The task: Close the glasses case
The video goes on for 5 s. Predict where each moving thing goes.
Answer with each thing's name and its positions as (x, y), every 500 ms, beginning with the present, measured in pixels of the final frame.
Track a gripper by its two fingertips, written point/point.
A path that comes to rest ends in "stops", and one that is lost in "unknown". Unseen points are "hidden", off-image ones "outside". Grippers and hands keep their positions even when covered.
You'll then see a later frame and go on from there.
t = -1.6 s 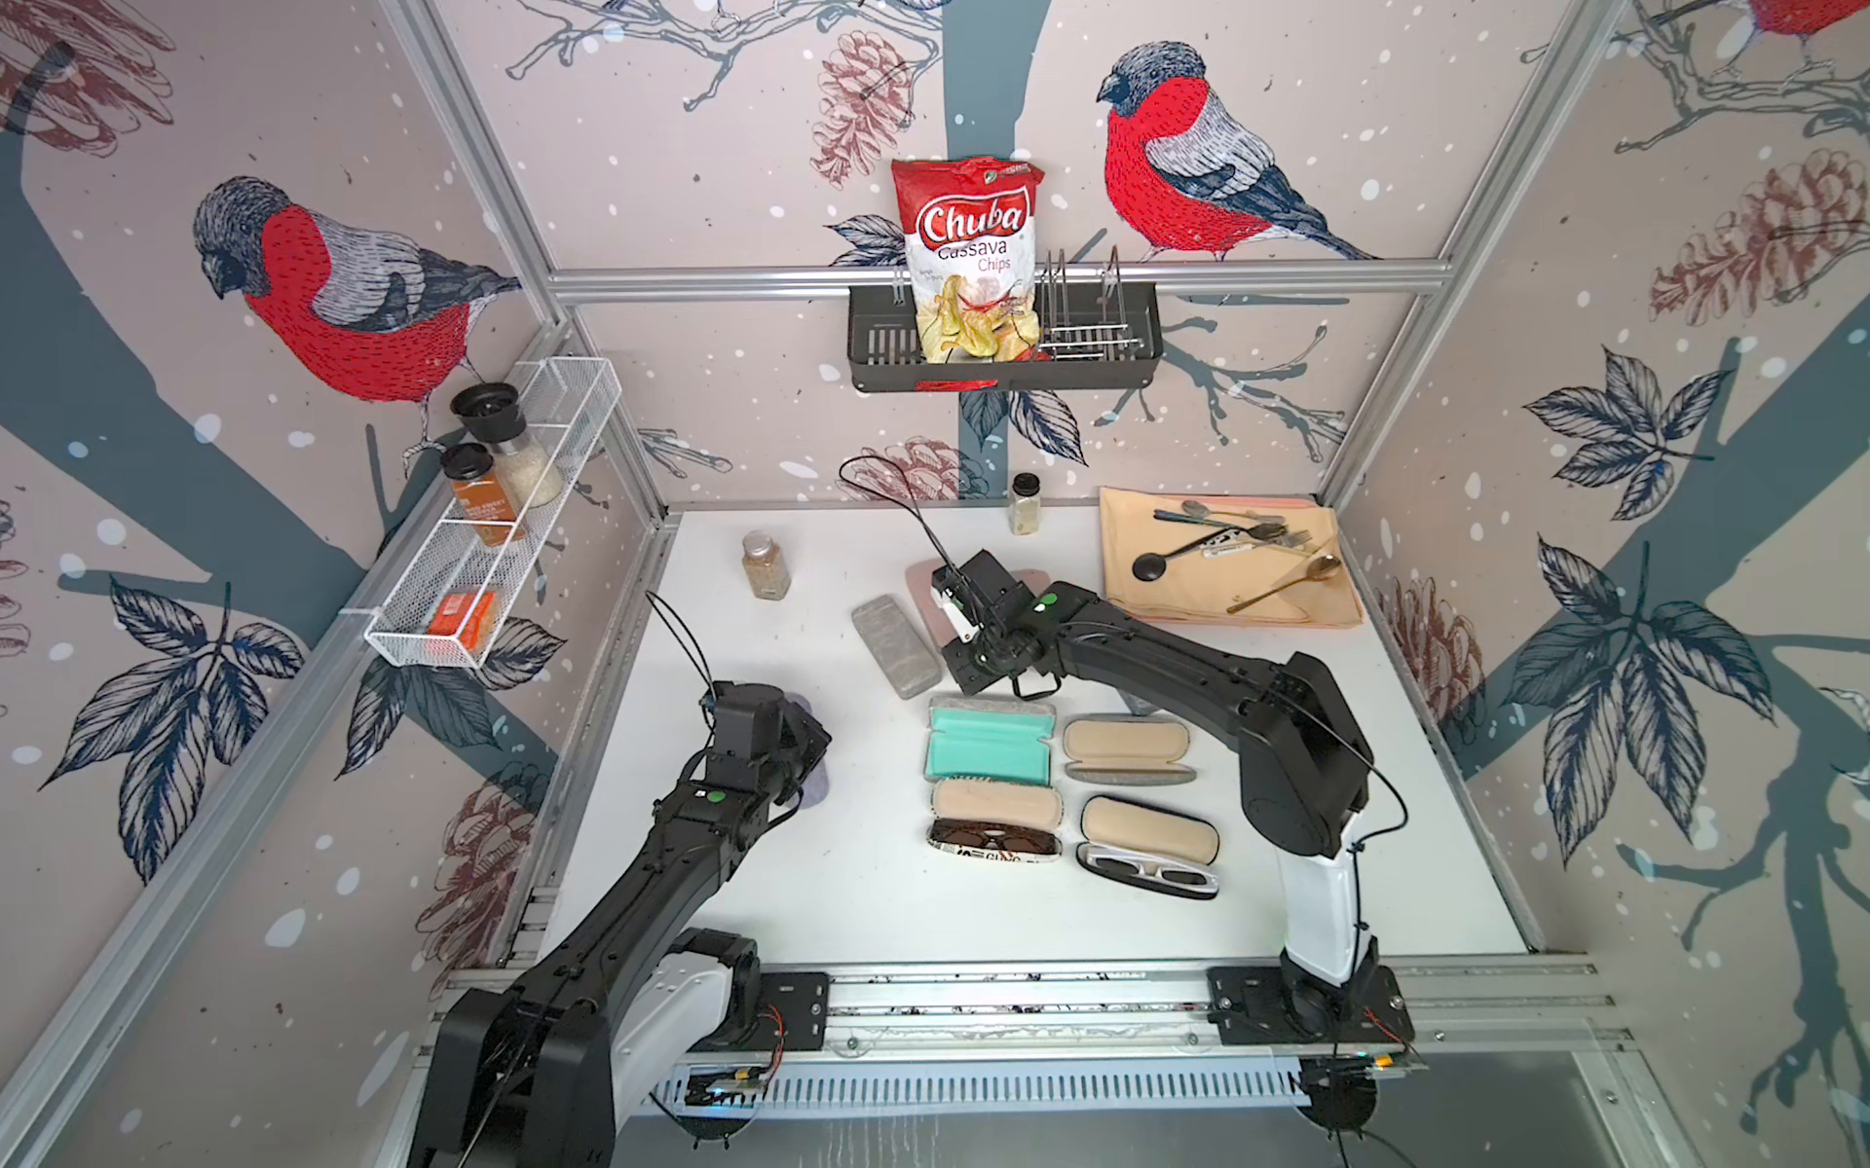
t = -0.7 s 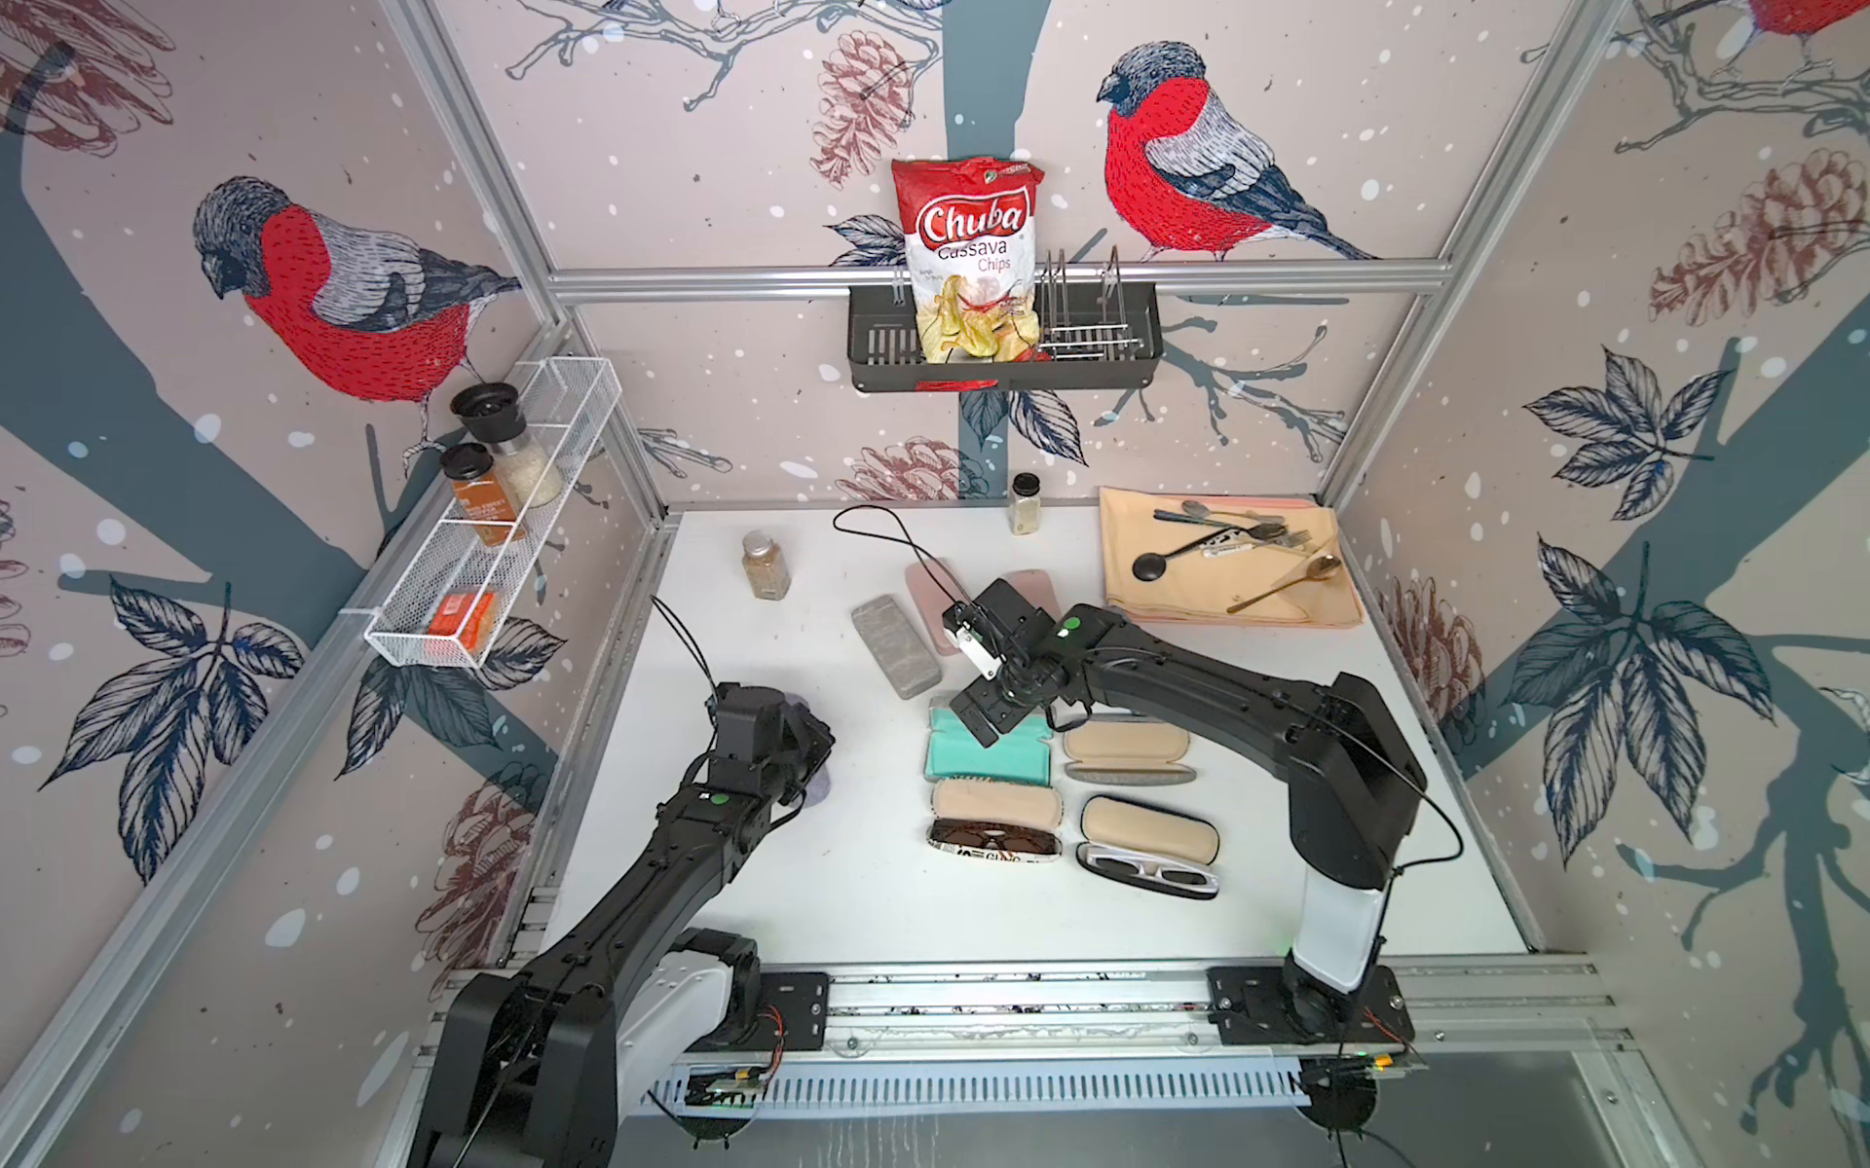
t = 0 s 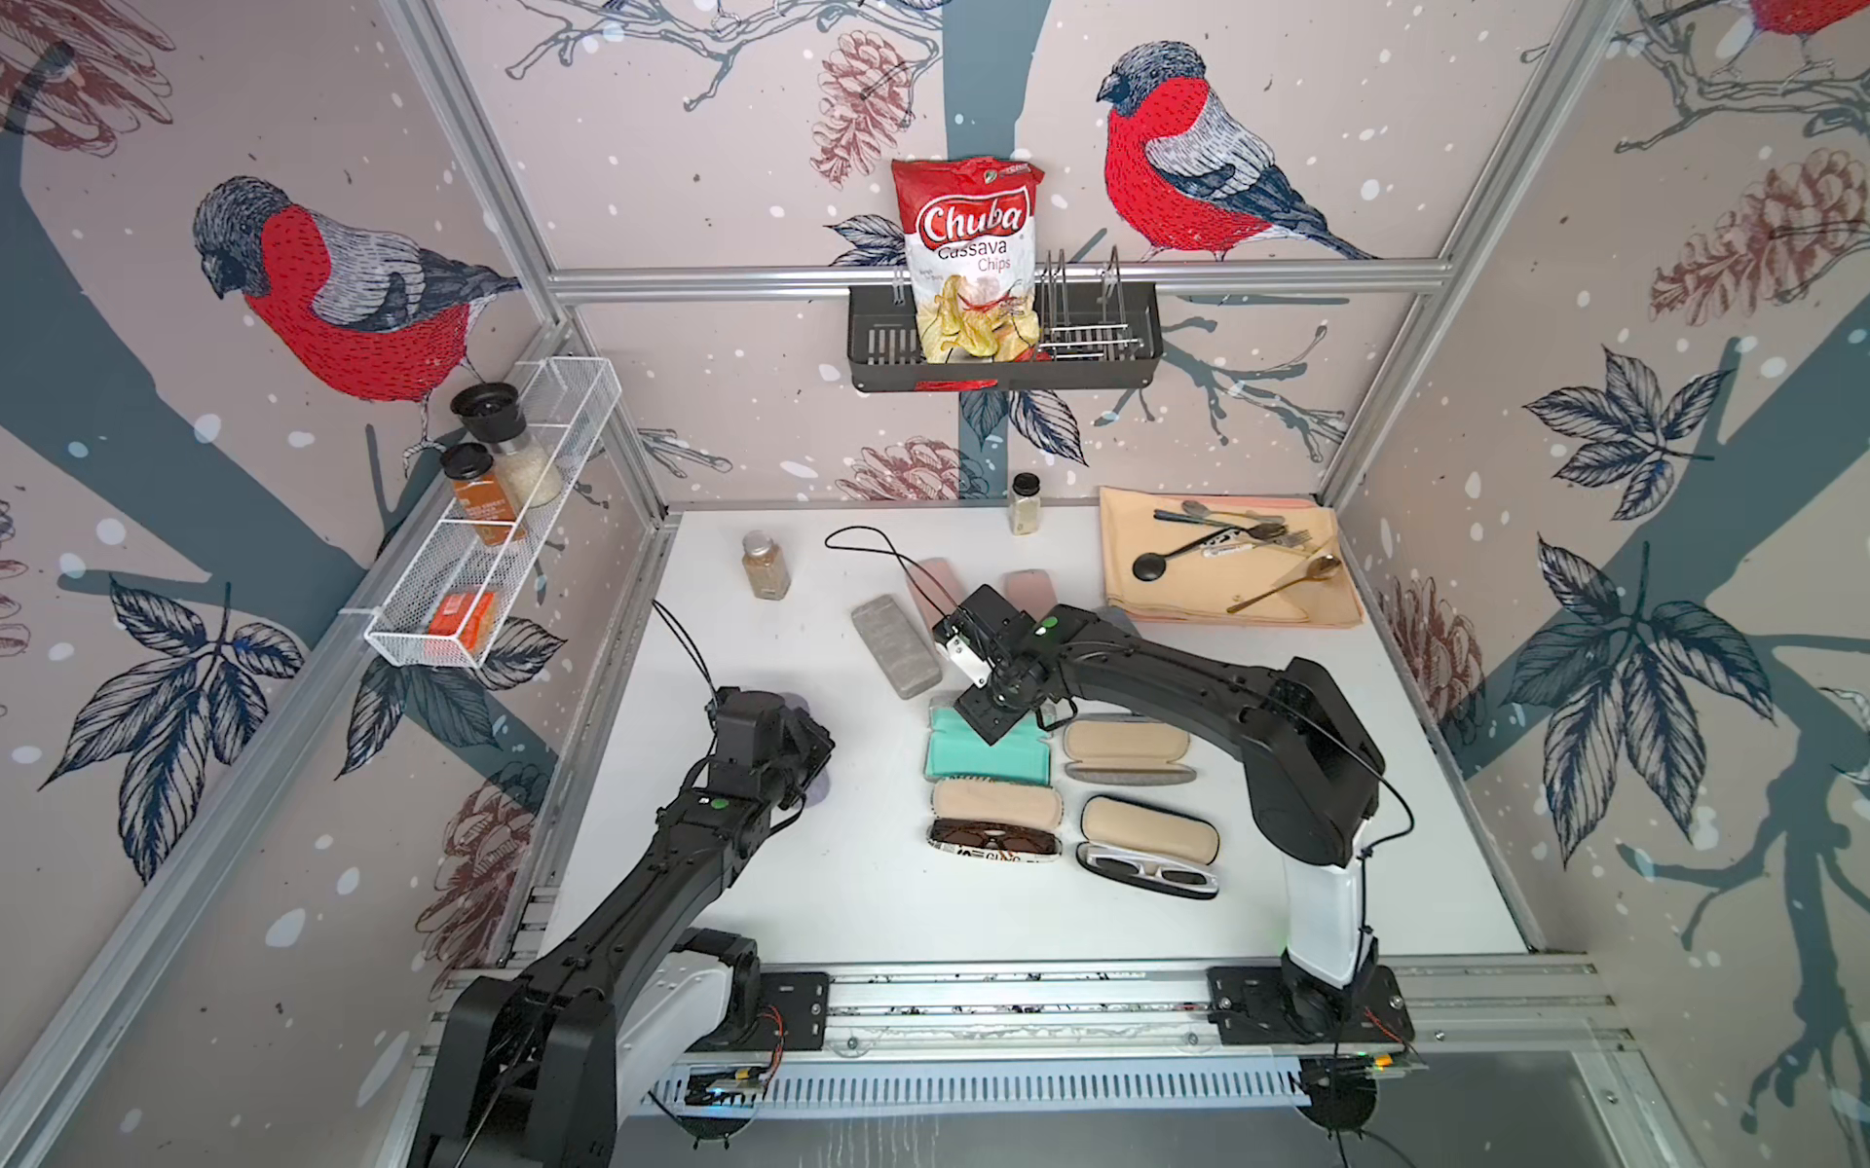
grey glasses case with teal lining: (991, 742) (989, 739) (990, 735) (995, 729) (996, 725) (993, 730) (981, 724) (984, 713) (996, 701) (1001, 698) (1012, 692)
robot's left gripper: (825, 733)/(826, 732) (825, 736)/(826, 735) (826, 738)/(827, 737) (827, 735)/(828, 734) (827, 735)/(828, 734) (828, 737)/(829, 736) (828, 733)/(829, 731) (828, 733)/(829, 732) (837, 733)/(838, 732) (896, 696)/(897, 695) (947, 694)/(949, 693)
robot's right gripper: (972, 724)/(1005, 692) (980, 720)/(995, 705) (991, 708)/(1005, 695) (992, 696)/(1008, 683) (986, 699)/(1014, 676) (994, 708)/(1012, 695) (994, 710)/(1000, 706) (1006, 687)/(1012, 682) (1021, 672)/(1027, 667) (1020, 671)/(1035, 660) (1023, 667)/(1040, 656)

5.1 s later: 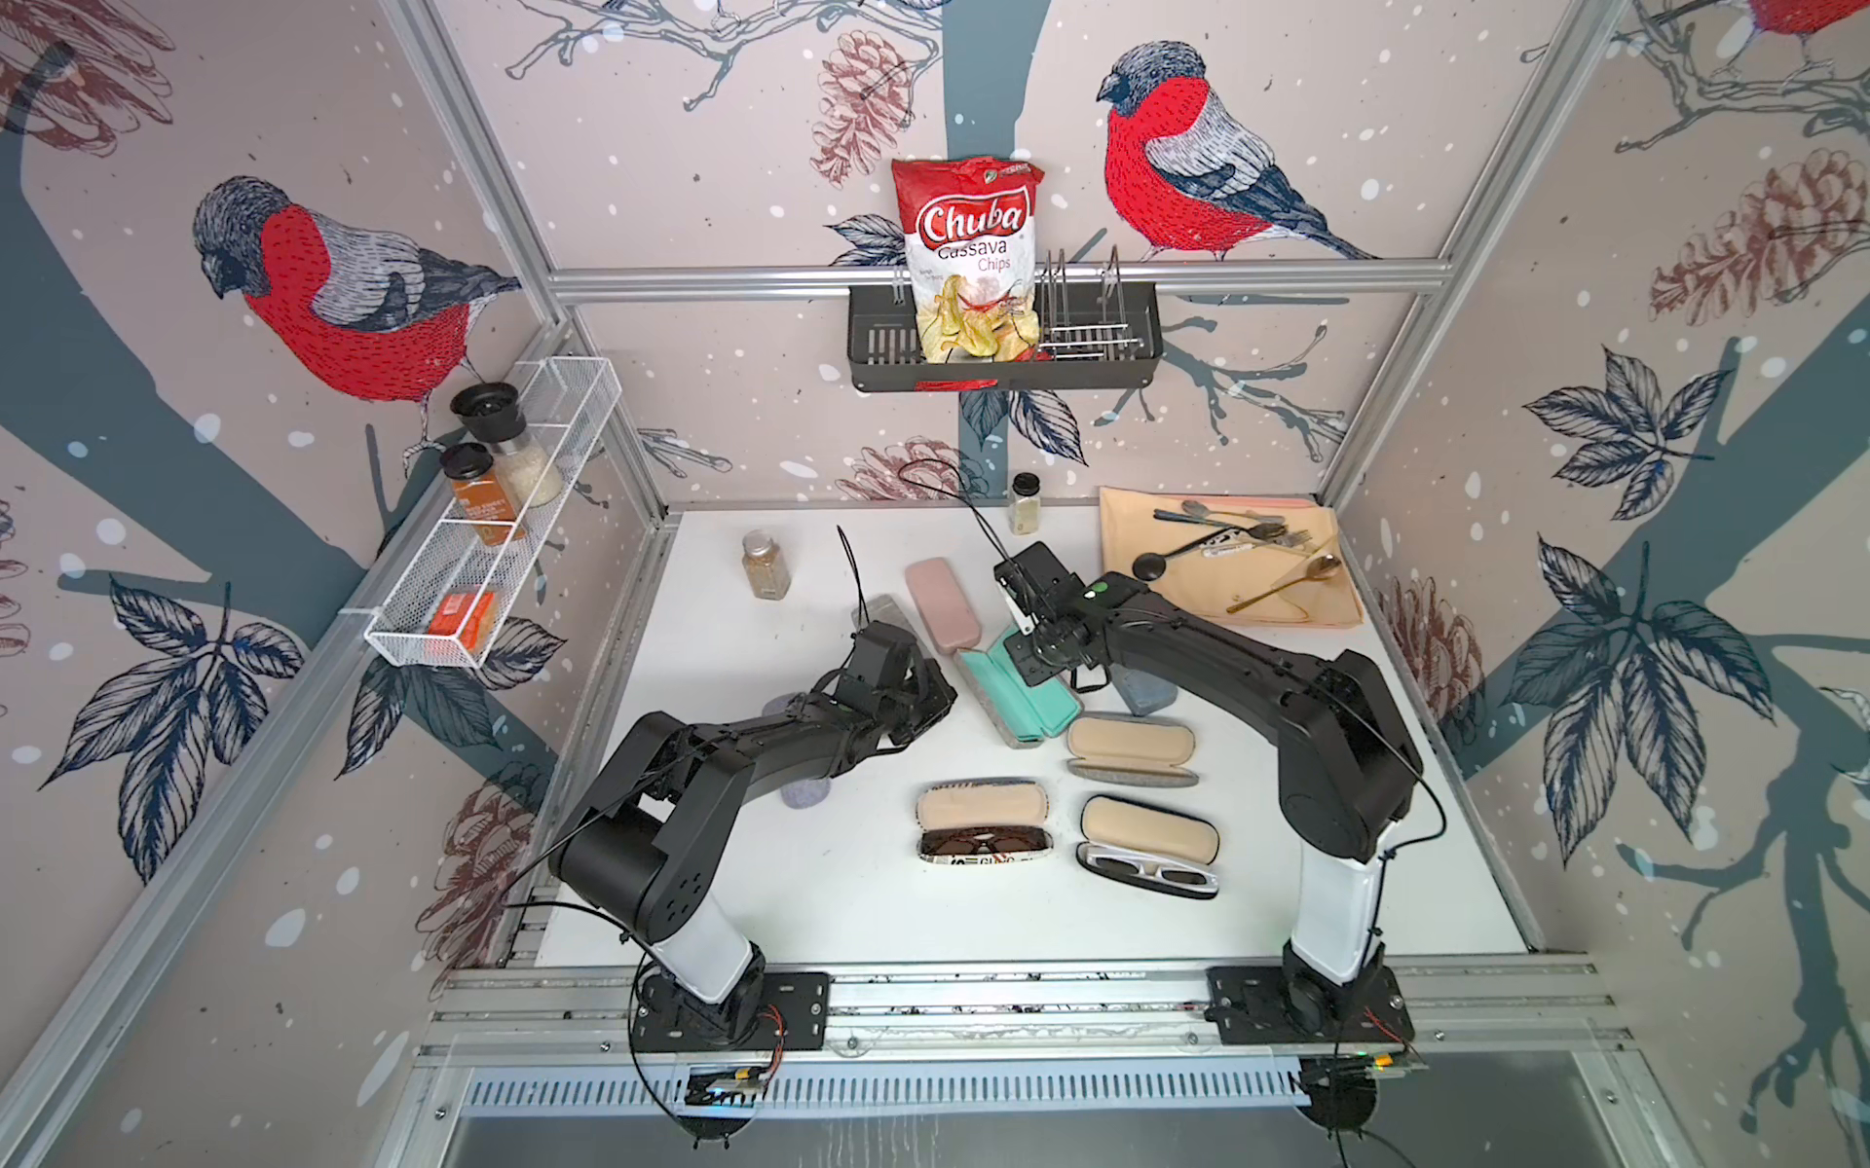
grey glasses case with teal lining: (1017, 689) (1019, 687) (1020, 686) (1020, 686) (1010, 694) (1008, 695) (1005, 696) (1000, 698) (987, 707) stops
robot's right gripper: (1032, 656)/(1041, 651) (1051, 656)/(1056, 654) (1048, 663)/(1055, 661) (1049, 664)/(1057, 661) (1046, 676)/(1054, 672) (1049, 680)/(1057, 677) (1046, 686)/(1056, 682) (1040, 690)/(1050, 686) (1021, 690)/(1032, 685) stops

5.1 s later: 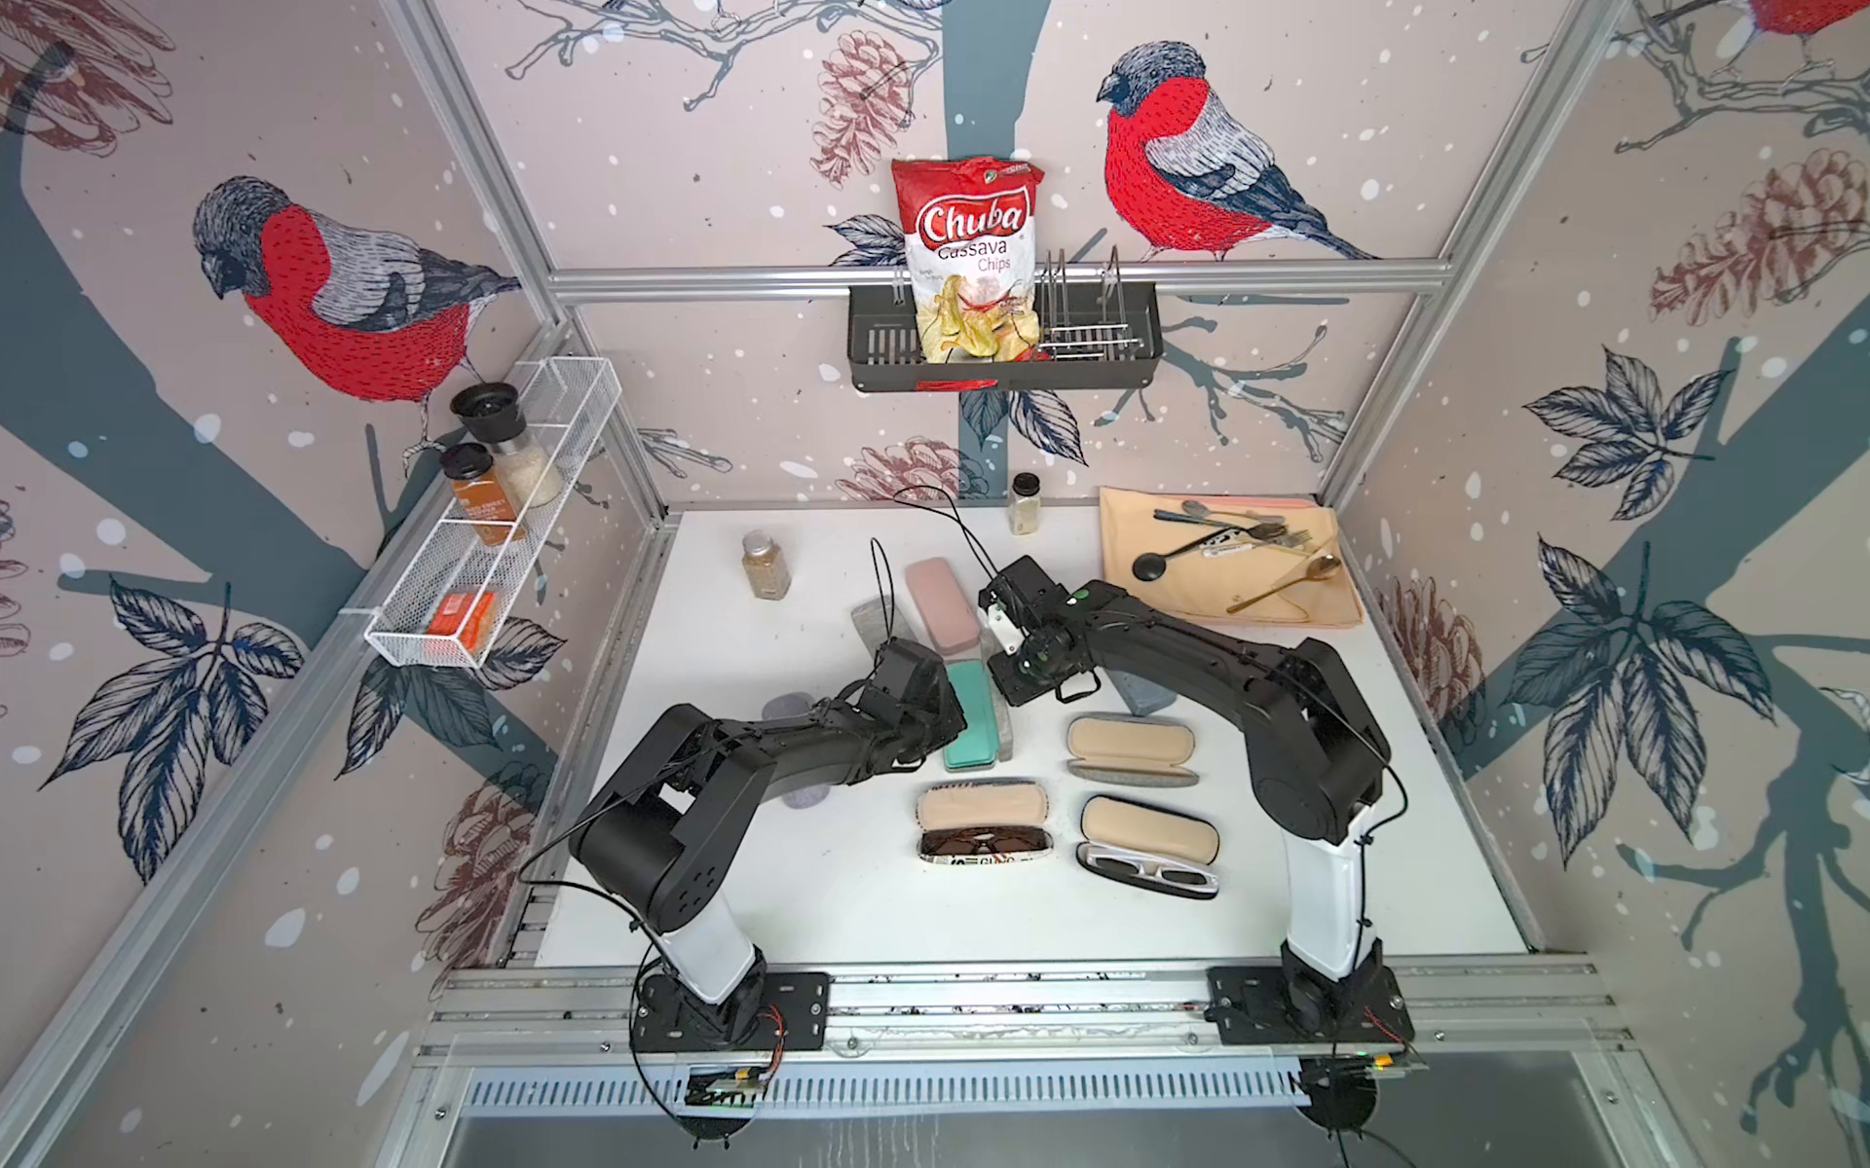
robot's left gripper: (958, 719)/(959, 718) (958, 716)/(960, 715) (930, 704)/(932, 704) (927, 725)/(928, 724) (931, 725)/(932, 724) (934, 723)/(935, 722) (939, 717)/(940, 717) (937, 678)/(941, 676) (903, 690)/(955, 658) (903, 698)/(956, 667) (901, 705)/(955, 675)
robot's right gripper: (1005, 690)/(1015, 685) (1002, 686)/(1014, 681) (1001, 688)/(1013, 682) (999, 690)/(1012, 684) (995, 696)/(1007, 690) (978, 700)/(990, 693) (978, 696)/(991, 690) (991, 697)/(1019, 684) (1046, 697)/(1115, 673) (1091, 713)/(1142, 694) (1097, 730)/(1142, 708)

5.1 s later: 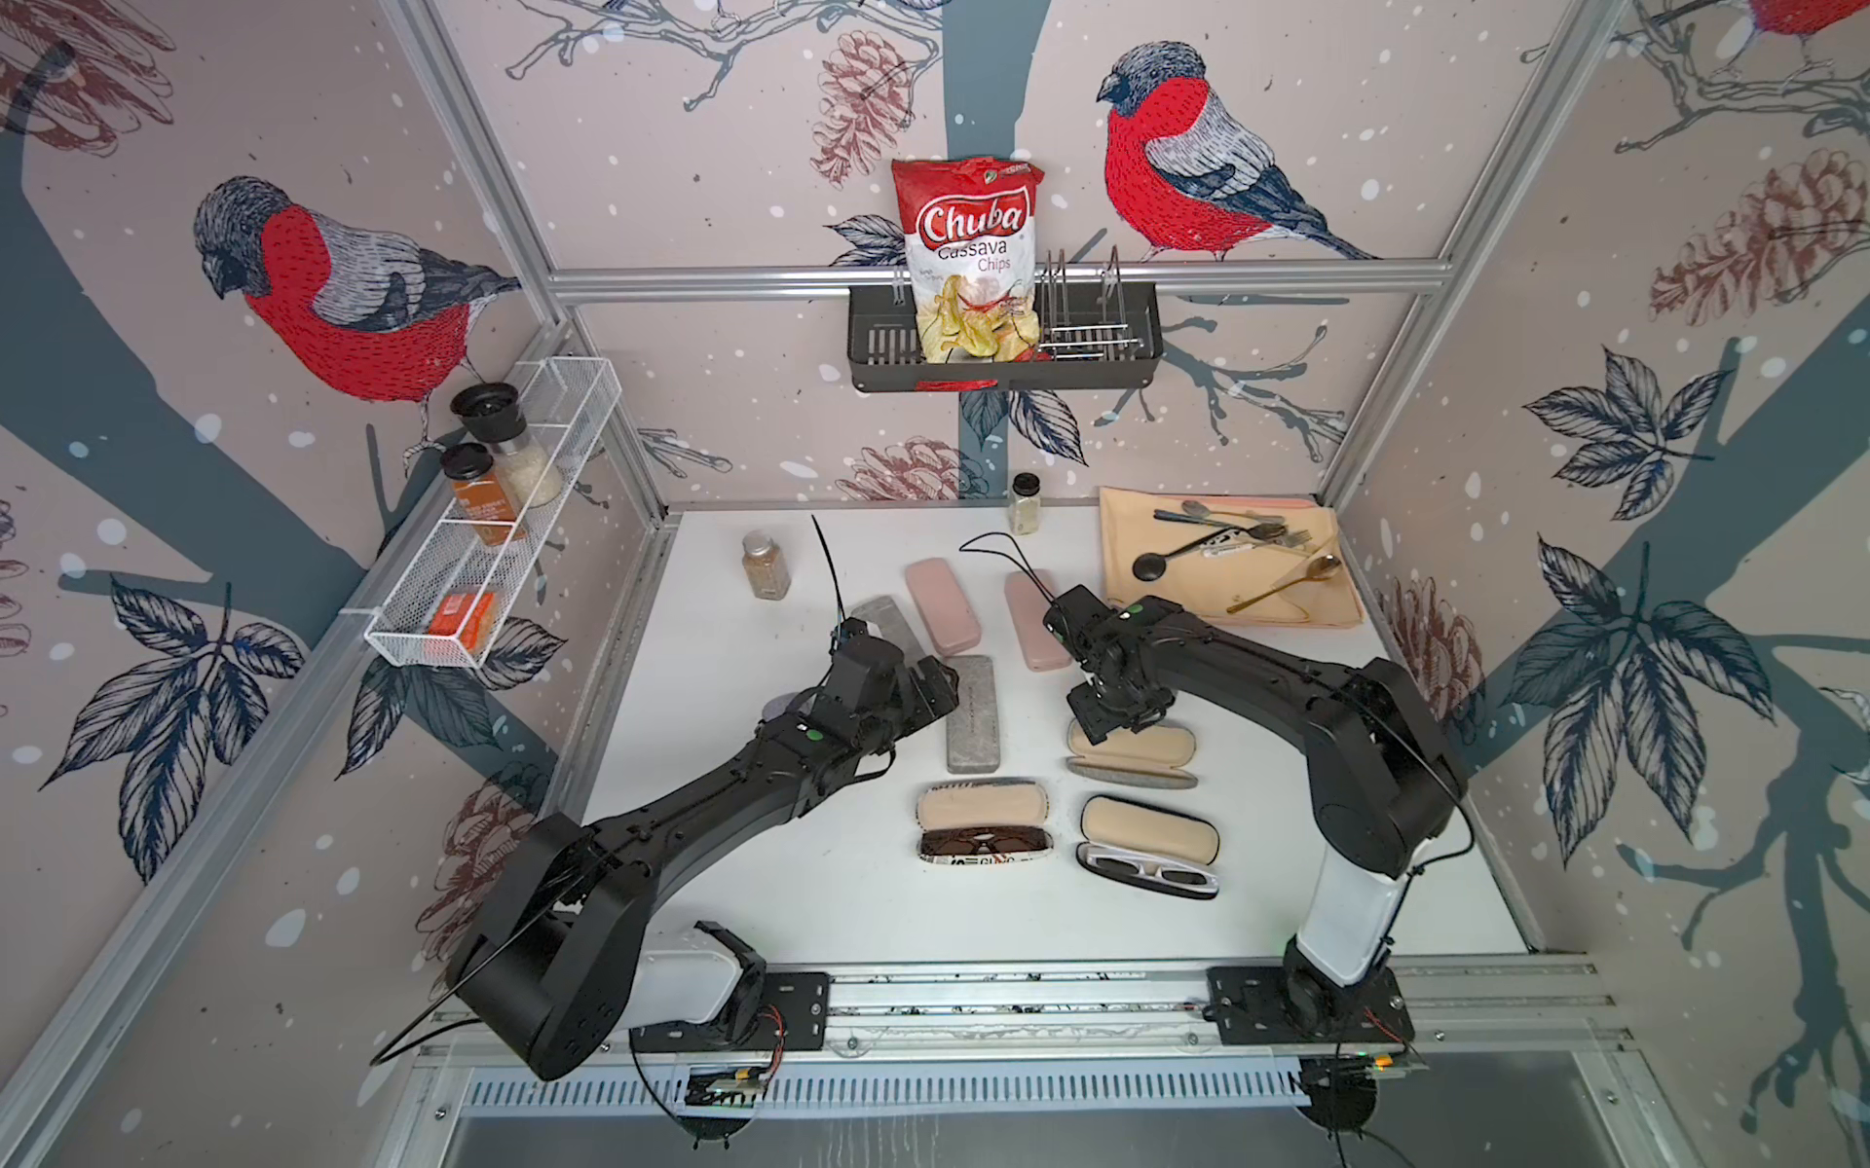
robot's left gripper: (901, 707)/(955, 676) (902, 712)/(955, 681) (902, 713)/(955, 682) (905, 715)/(957, 684) (910, 720)/(963, 691) (930, 706)/(982, 679) (907, 766)/(957, 736) (945, 859)/(947, 858) (955, 876)/(957, 875) stops
robot's right gripper: (1097, 729)/(1142, 706) (1099, 732)/(1136, 712) (1103, 722)/(1124, 711) (1105, 715)/(1116, 709) (1100, 700)/(1110, 695) (1082, 684)/(1109, 672) (1029, 722)/(1053, 707) (1011, 736)/(1012, 735) (1014, 753)/(1015, 752) (1010, 767)/(1012, 766) (1003, 780)/(1006, 778)

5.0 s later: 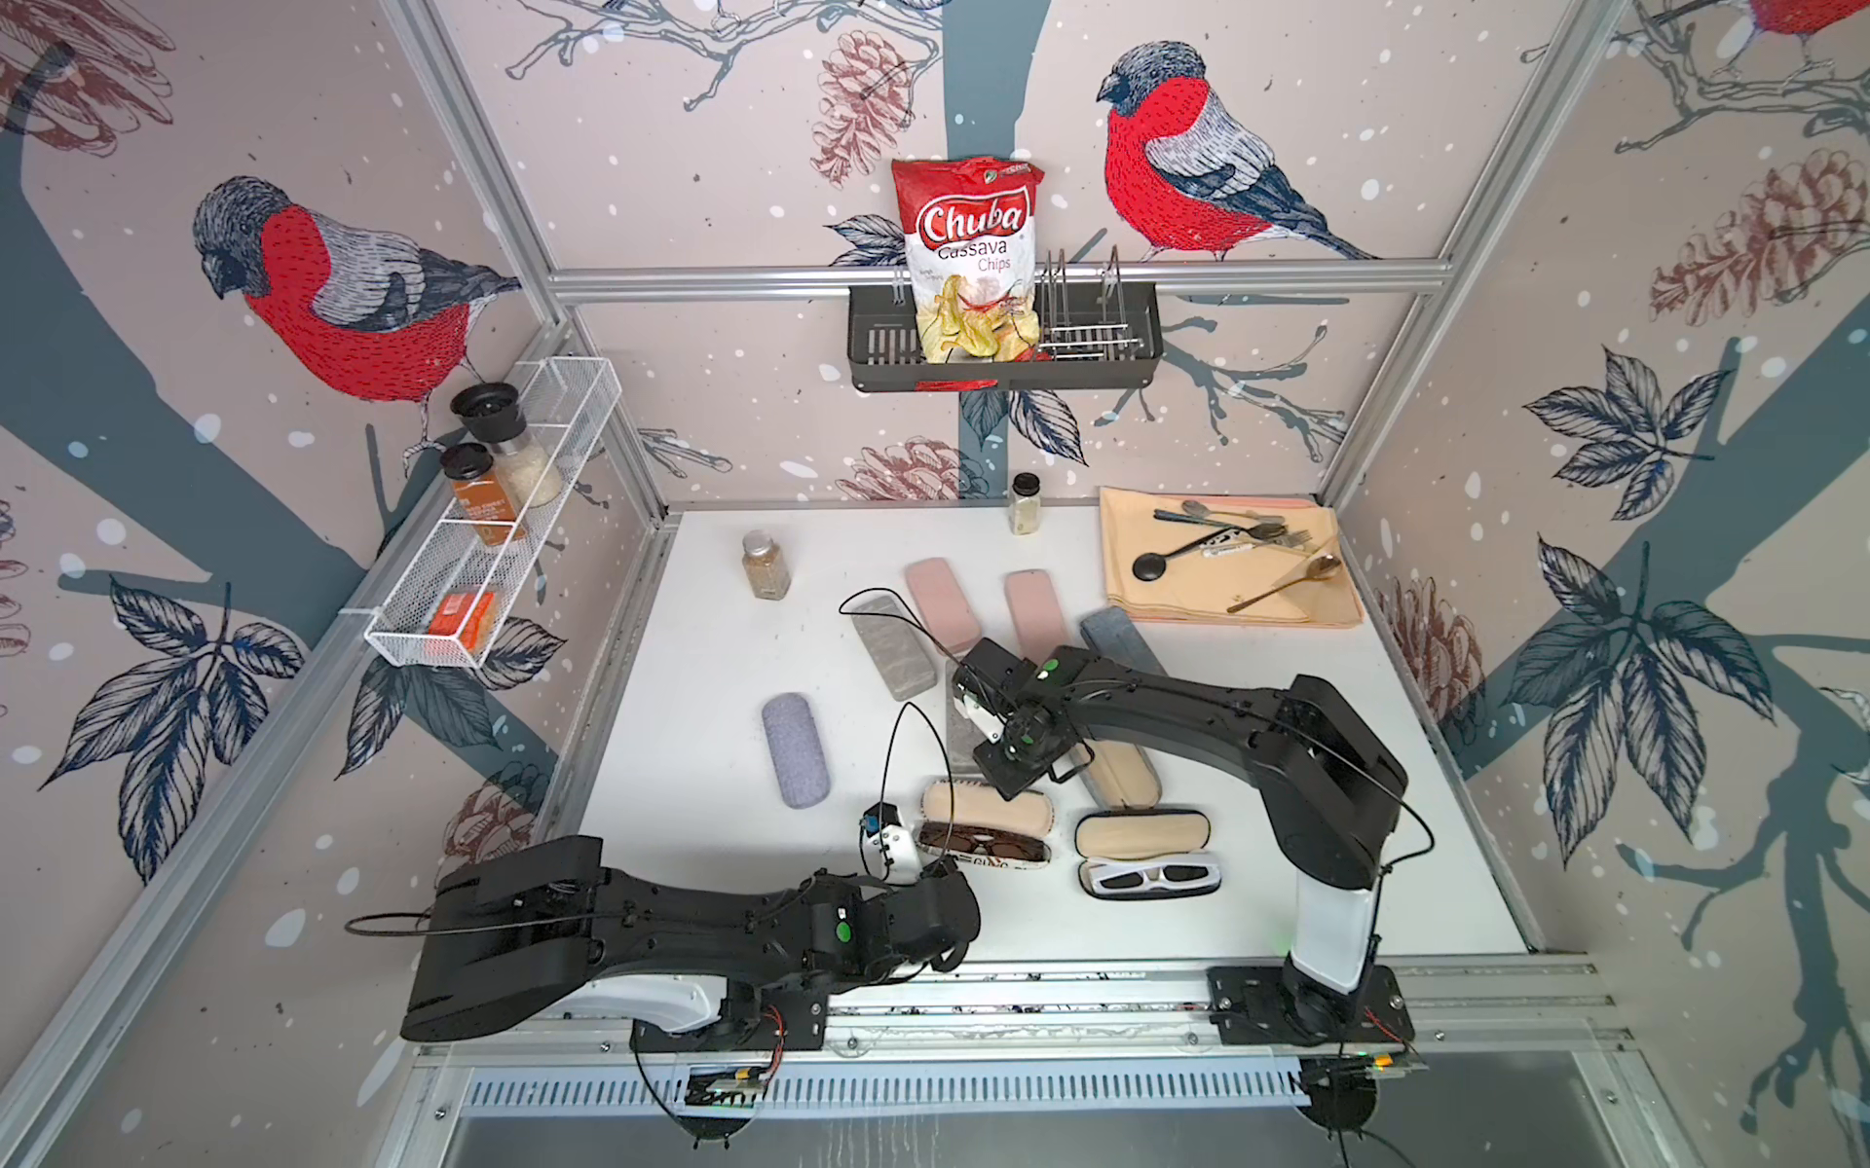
flag-print case with brown sunglasses: (988, 823) (985, 835) (981, 841) (976, 846) (970, 850) (966, 850) (958, 854) (941, 858) stops
robot's left gripper: (961, 880)/(963, 879) (960, 873)/(962, 872) (960, 869)/(962, 868) (949, 871)/(951, 870) (951, 865)/(953, 865) (949, 863)/(951, 862) (929, 860)/(931, 858) (913, 851)/(915, 850) (919, 797)/(974, 765) (977, 738)/(1036, 714) (1004, 738)/(1060, 717)
robot's right gripper: (1003, 780)/(1006, 778) (995, 795)/(1000, 791) (994, 800)/(999, 796) (986, 812)/(992, 807) (977, 821)/(983, 815) (963, 828)/(969, 822) (961, 829)/(967, 823) (965, 806)/(975, 798) (1057, 755)/(1115, 738) (1102, 735)/(1158, 730) (1106, 753)/(1137, 750)

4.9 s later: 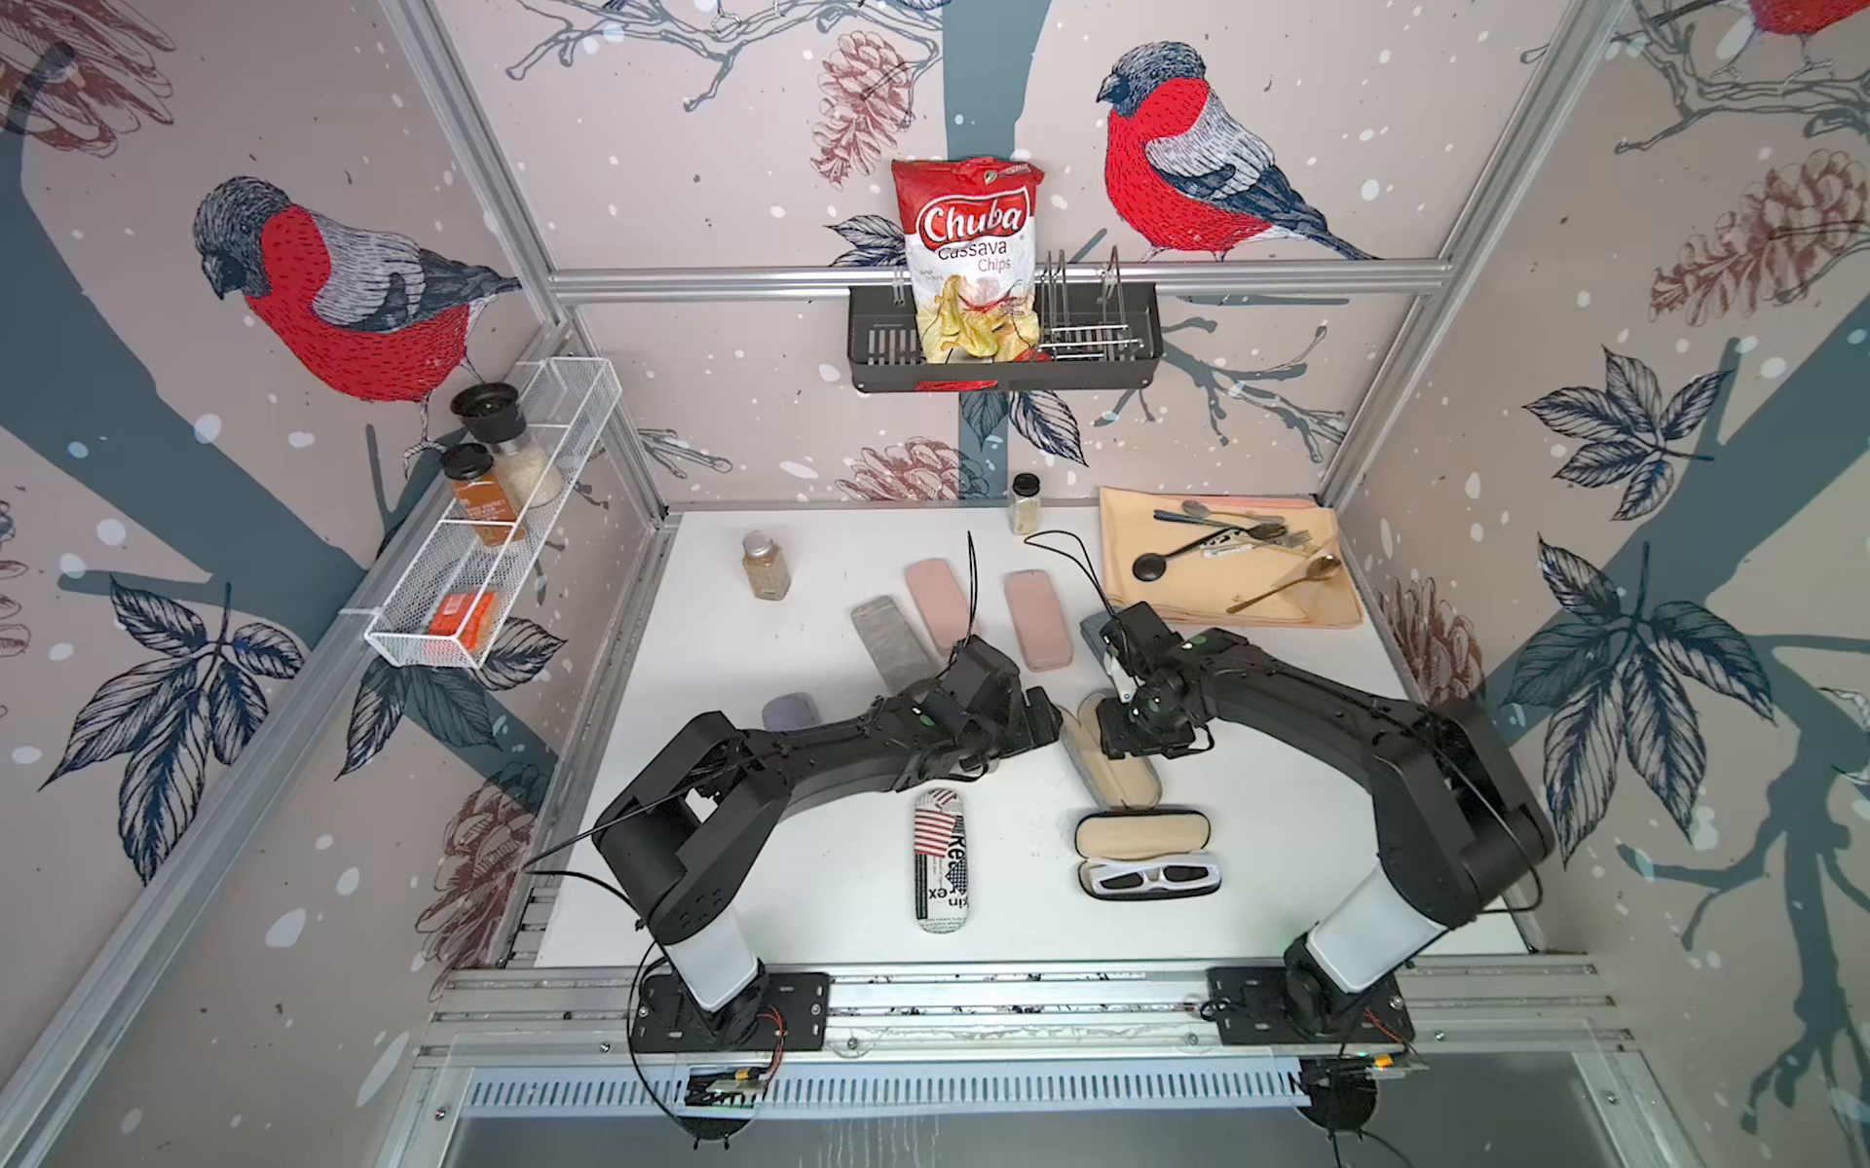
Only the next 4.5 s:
grey glasses case with beige lining: (1104, 753) (1095, 748) (1088, 730) (1099, 718) (1108, 716) (1113, 715) (1116, 715) (1118, 715) (1114, 717) (1090, 727)
robot's left gripper: (1004, 738)/(1060, 718) (1004, 738)/(1059, 717) (1002, 741)/(1057, 720) (1006, 737)/(1061, 717) (1028, 729)/(1059, 718) (1068, 714)/(1069, 713) (1074, 734)/(1076, 733) (1084, 722)/(1086, 721) (1081, 730)/(1083, 729) (1078, 737)/(1079, 737)
robot's right gripper: (1104, 749)/(1141, 744) (1104, 739)/(1118, 738) (1106, 728)/(1113, 728) (1121, 709)/(1130, 708) (1120, 703)/(1139, 700) (1139, 693)/(1140, 693) (1149, 690)/(1151, 690) (1153, 698)/(1156, 698) (1157, 701)/(1161, 701) (1131, 714)/(1138, 714)

